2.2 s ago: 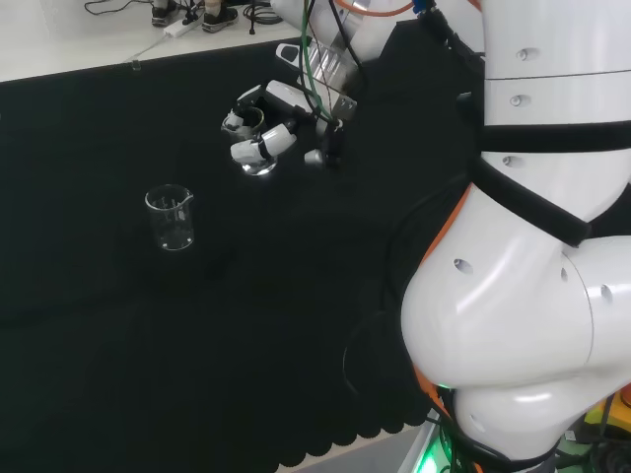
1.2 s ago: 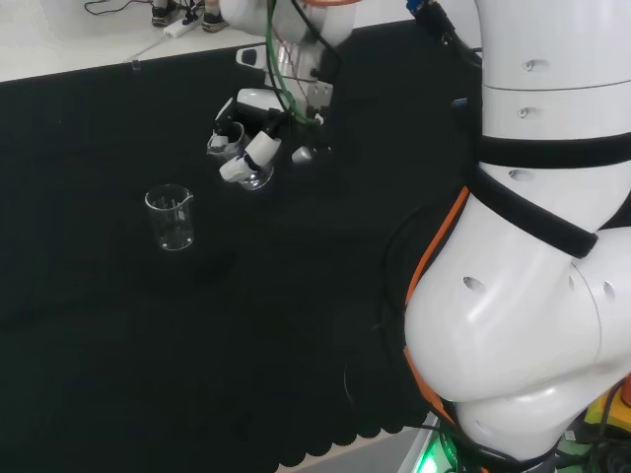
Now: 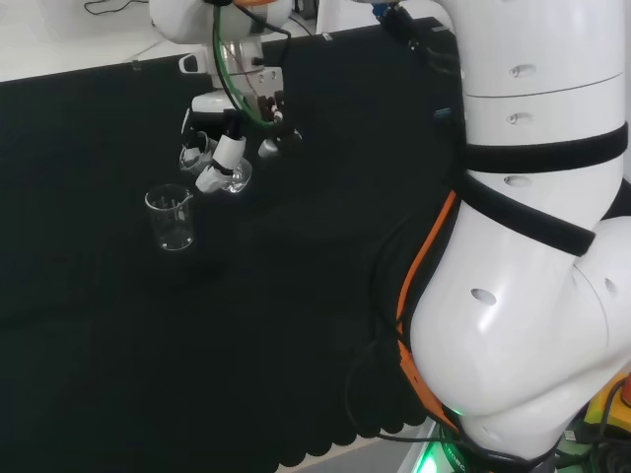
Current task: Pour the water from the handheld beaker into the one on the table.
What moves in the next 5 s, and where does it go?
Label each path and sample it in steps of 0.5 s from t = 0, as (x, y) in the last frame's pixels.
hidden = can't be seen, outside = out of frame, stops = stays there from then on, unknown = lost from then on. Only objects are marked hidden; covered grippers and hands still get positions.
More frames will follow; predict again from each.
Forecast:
clear glass beaker: (215, 165) (211, 169) (210, 171) (210, 171) (213, 171) (213, 170) (209, 171) (206, 172) (204, 172) stops
robot's hand: (197, 176) (195, 182) (192, 185) (195, 187) (200, 187) (200, 185) (193, 186) (196, 189) (192, 188) stops

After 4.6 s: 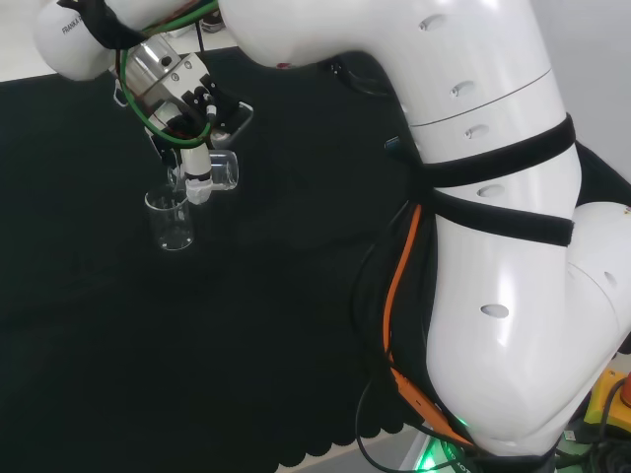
clear glass beaker: (202, 171) (199, 171) (198, 172) (196, 172) (194, 171) (191, 171) (196, 177) (195, 179) (187, 174) (182, 171) (182, 170)
robot's hand: (192, 188) (188, 188) (187, 189) (185, 190) (186, 189) (179, 185) (183, 191) (176, 184) (182, 196) (174, 190) (174, 186)

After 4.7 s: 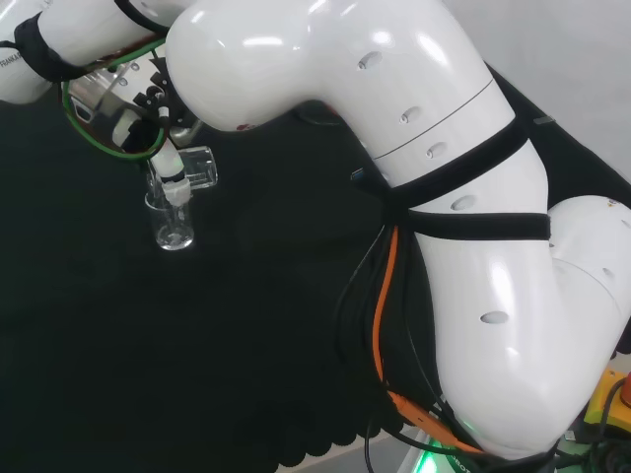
robot's hand: (173, 189) (182, 191) (174, 182) (184, 188) (180, 185) (189, 188) (184, 186) (181, 185) (183, 186) (185, 182) (176, 181)

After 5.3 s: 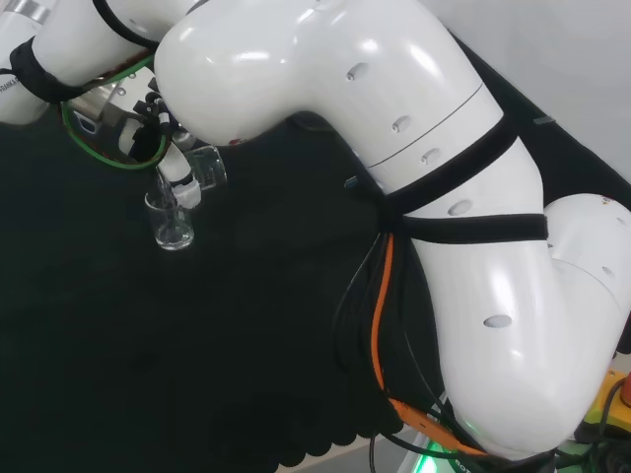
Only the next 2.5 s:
clear glass beaker: (192, 174) (177, 160) (191, 168) (194, 158) (192, 148) (190, 139)
robot's hand: (184, 190) (169, 175) (184, 183) (185, 174) (181, 165) (173, 149)

